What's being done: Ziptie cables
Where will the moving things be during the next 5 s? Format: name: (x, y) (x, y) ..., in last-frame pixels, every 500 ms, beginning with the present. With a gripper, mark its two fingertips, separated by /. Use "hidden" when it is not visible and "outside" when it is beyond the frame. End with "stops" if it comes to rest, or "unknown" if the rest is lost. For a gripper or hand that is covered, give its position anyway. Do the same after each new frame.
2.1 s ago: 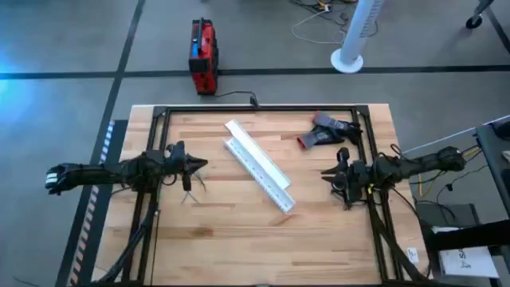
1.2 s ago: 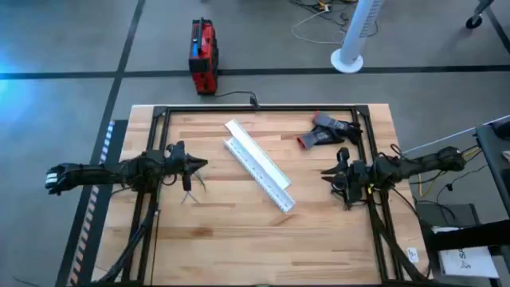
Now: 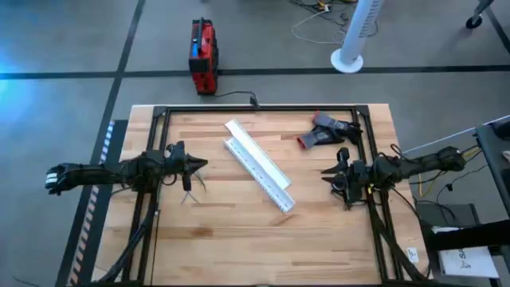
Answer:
white slotted cable duct: (258, 166) (258, 166) (258, 166) (258, 166) (258, 166) (258, 166) (258, 166) (258, 166) (254, 165) (250, 157) (250, 147)
left gripper: (208, 162)/(208, 163) (206, 156)/(206, 157) (205, 150)/(205, 151) (206, 152)/(206, 154) (205, 155)/(205, 157) (204, 153)/(204, 158) (204, 155)/(205, 160) (206, 158)/(206, 163) (207, 159)/(207, 164) (208, 159)/(208, 167) (209, 159)/(209, 170)
right gripper: (320, 172)/(321, 178) (321, 172)/(322, 177) (321, 171)/(322, 177) (337, 159)/(339, 165) (293, 160)/(290, 167) (284, 170)/(277, 179) (276, 172)/(266, 182) (270, 167)/(262, 174) (263, 164)/(261, 170) (262, 154)/(260, 162) (262, 142)/(261, 151)

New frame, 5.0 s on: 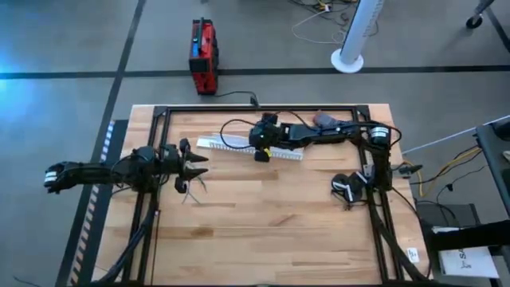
bundle of thin wires: (180, 183) (180, 183) (180, 183) (181, 183) (186, 185) (211, 191) (238, 196) (243, 197) stops
left gripper: (209, 159)/(209, 170) (205, 160)/(205, 169) (205, 160)/(205, 168) (205, 164)/(204, 172) (205, 169)/(204, 176) (207, 175)/(205, 182) (210, 182)/(209, 191) (210, 194)/(209, 202) (213, 197)/(212, 205) (217, 197)/(217, 200) (218, 191)/(218, 192)
right gripper: (262, 142)/(261, 151) (222, 170)/(223, 177) (205, 181)/(202, 193) (204, 183)/(203, 190) (211, 186)/(211, 189) (247, 192)/(247, 194) (282, 195)/(282, 198) (287, 193)/(285, 199) (274, 183)/(269, 194) (262, 182)/(257, 192) (253, 187)/(250, 196)

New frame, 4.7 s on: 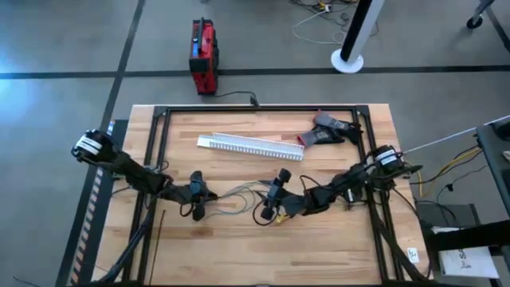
bundle of thin wires: (243, 197) (241, 195) (252, 179) (255, 183) (257, 183) (249, 189) (240, 197) (240, 202) (244, 205) (247, 207) (249, 207)
left gripper: (218, 197)/(218, 199) (218, 187)/(218, 188) (234, 166)/(234, 167) (232, 181)/(231, 182) (235, 185)/(234, 187) (224, 199)/(224, 200) (212, 211)/(211, 212) (207, 213)/(206, 215) (203, 210)/(199, 213) (195, 204)/(188, 212) (184, 207)/(176, 213)
right gripper: (260, 182)/(255, 191) (248, 190)/(246, 199) (233, 183)/(232, 187) (264, 179)/(261, 185) (286, 182)/(280, 190) (269, 188)/(269, 198) (252, 186)/(253, 198) (251, 193)/(251, 200) (256, 201)/(256, 206) (261, 204)/(260, 210) (265, 206)/(262, 212)

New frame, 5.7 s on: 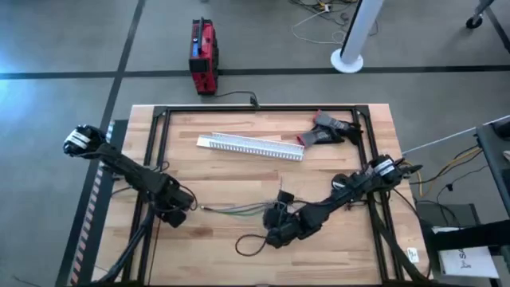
black zip tie: (155, 247) (186, 248) (182, 238) (179, 228) (179, 220) (190, 217) (196, 215) (196, 214) (201, 213) (208, 212) (209, 212)
left gripper: (167, 214)/(158, 217) (187, 218)/(185, 218) (187, 212)/(185, 213) (187, 210)/(185, 211) (195, 208)/(194, 210) (219, 204)/(219, 205) (229, 199)/(229, 200) (230, 202)/(230, 203) (229, 207)/(229, 209) (226, 214)/(226, 215) (228, 214)/(228, 218)
right gripper: (269, 207)/(265, 215) (276, 223)/(271, 234) (276, 223)/(271, 234) (273, 222)/(268, 233) (260, 224)/(257, 232) (249, 218)/(246, 224) (245, 204)/(241, 211) (240, 209)/(239, 217) (241, 213)/(240, 221) (243, 216)/(243, 224) (250, 220)/(248, 225)

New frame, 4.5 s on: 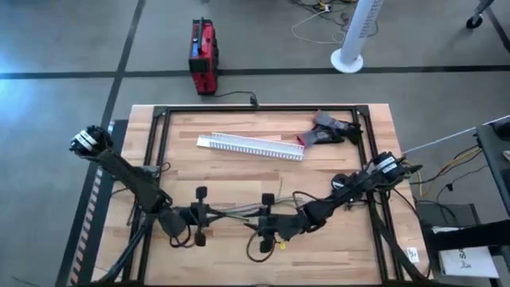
black zip tie: (208, 212) (209, 212) (210, 212) (210, 214) (214, 218) (217, 228) (220, 237) (222, 237) (221, 230) (219, 226) (218, 226)
left gripper: (226, 214)/(226, 215) (228, 214)/(228, 218) (226, 213)/(227, 219) (223, 213)/(224, 219) (217, 214)/(217, 220) (221, 219)/(220, 227) (226, 224)/(223, 233) (231, 220)/(228, 230) (234, 217)/(229, 227) stops
right gripper: (243, 216)/(243, 224) (250, 220)/(248, 225) (251, 219)/(250, 223) (245, 219)/(245, 222) (243, 219)/(243, 221) (246, 220)/(246, 221) (250, 220)/(249, 222) (248, 218)/(247, 220) (242, 214)/(241, 215) (238, 212)/(236, 214) (237, 216)/(236, 217)

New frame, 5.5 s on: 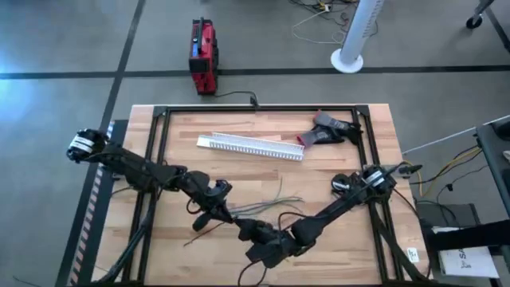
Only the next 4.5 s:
black zip tie: (216, 226) (214, 227) (213, 229) (213, 229) (215, 226) (215, 228) (228, 214) (245, 198) (261, 182) (264, 173)
left gripper: (233, 221)/(232, 222) (234, 222)/(232, 223) (233, 226)/(231, 227) (233, 227)/(231, 229) (233, 227)/(231, 229) (233, 227)/(231, 229) (230, 212)/(228, 217) (228, 197)/(226, 206) stops
right gripper: (236, 219)/(235, 221) (242, 221)/(245, 230) (236, 220)/(238, 230) (233, 222)/(235, 231) (232, 224)/(233, 232) (231, 227)/(232, 231) (239, 212)/(240, 214) (250, 190)/(250, 192) (263, 166)/(263, 168) (264, 149)/(263, 151)

